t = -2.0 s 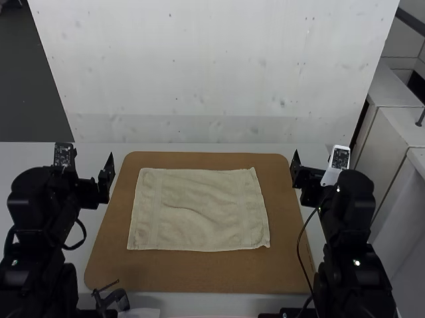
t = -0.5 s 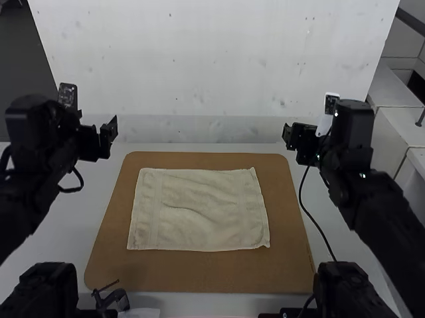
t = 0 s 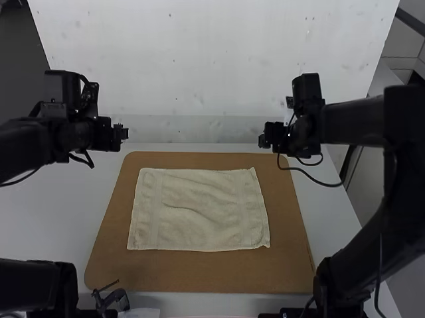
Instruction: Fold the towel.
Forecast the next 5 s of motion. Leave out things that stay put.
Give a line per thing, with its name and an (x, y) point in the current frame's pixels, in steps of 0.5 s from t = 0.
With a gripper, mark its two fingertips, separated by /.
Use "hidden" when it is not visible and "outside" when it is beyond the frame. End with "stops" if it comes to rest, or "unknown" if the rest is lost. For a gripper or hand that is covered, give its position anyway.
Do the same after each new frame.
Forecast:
beige towel: (199, 210) (199, 210) (199, 209) (199, 209) (199, 209) (199, 209) (199, 209) (199, 204) (199, 186) (199, 172) (199, 182)
left gripper: (127, 134)/(99, 131) (128, 147)/(102, 145) (127, 142)/(101, 141) (135, 157)/(109, 155) (144, 168)/(119, 168) (152, 174)/(129, 174) (153, 176)/(138, 174) (149, 167)/(146, 166) (148, 144)/(145, 143) (146, 137)/(142, 137) (141, 160)/(138, 160)
right gripper: (260, 144)/(285, 146) (242, 180)/(268, 175) (242, 178)/(266, 176) (247, 175)/(259, 174) (250, 173)/(254, 172) (250, 173)/(254, 172) (250, 173)/(254, 172) (250, 170)/(254, 169) (249, 151)/(253, 150) (250, 138)/(254, 138) (256, 161)/(260, 161)

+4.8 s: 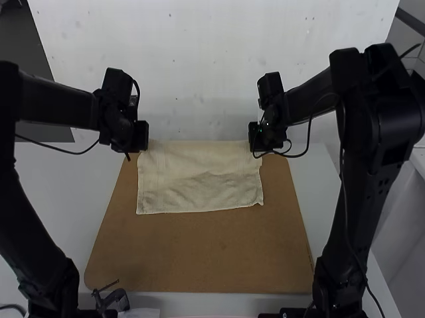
beige towel: (200, 178) (199, 189) (198, 193) (198, 196) (199, 197) (199, 197) (207, 197) (223, 196) (246, 193) (244, 190) (232, 190)
left gripper: (144, 150)/(141, 150) (137, 176)/(134, 176) (138, 185)/(135, 185) (145, 185)/(131, 185) (148, 177)/(124, 177) (137, 148)/(110, 146) (133, 147)/(107, 146) (133, 147)/(106, 145) (132, 148)/(106, 146) (132, 152)/(106, 151) (132, 154)/(106, 153)
right gripper: (254, 151)/(258, 151) (259, 176)/(263, 176) (257, 185)/(261, 185) (251, 184)/(265, 183) (246, 184)/(270, 184) (251, 189)/(271, 194) (263, 194)/(270, 194) (279, 192)/(286, 191) (299, 181)/(305, 180) (259, 176)/(265, 174) (215, 178)/(223, 176)

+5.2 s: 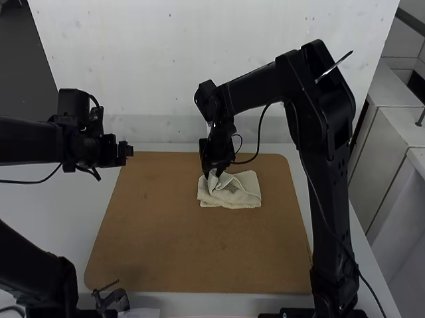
left gripper: (132, 154)/(106, 153) (131, 151)/(105, 150) (131, 150)/(105, 149) (131, 149)/(105, 148) (130, 142)/(103, 140) (128, 140)/(100, 137) (125, 133)/(94, 129) (119, 124)/(86, 123) (114, 134)/(81, 129) (112, 147)/(79, 143) (118, 146)/(86, 141)
right gripper: (207, 180)/(216, 178) (216, 140)/(222, 140) (215, 185)/(218, 184) (201, 189)/(205, 187) (211, 138)/(240, 140) (269, 126)/(297, 129) (299, 109)/(332, 116) (309, 108)/(346, 116) (308, 106)/(346, 112) (305, 118)/(341, 124) (301, 134)/(336, 141)

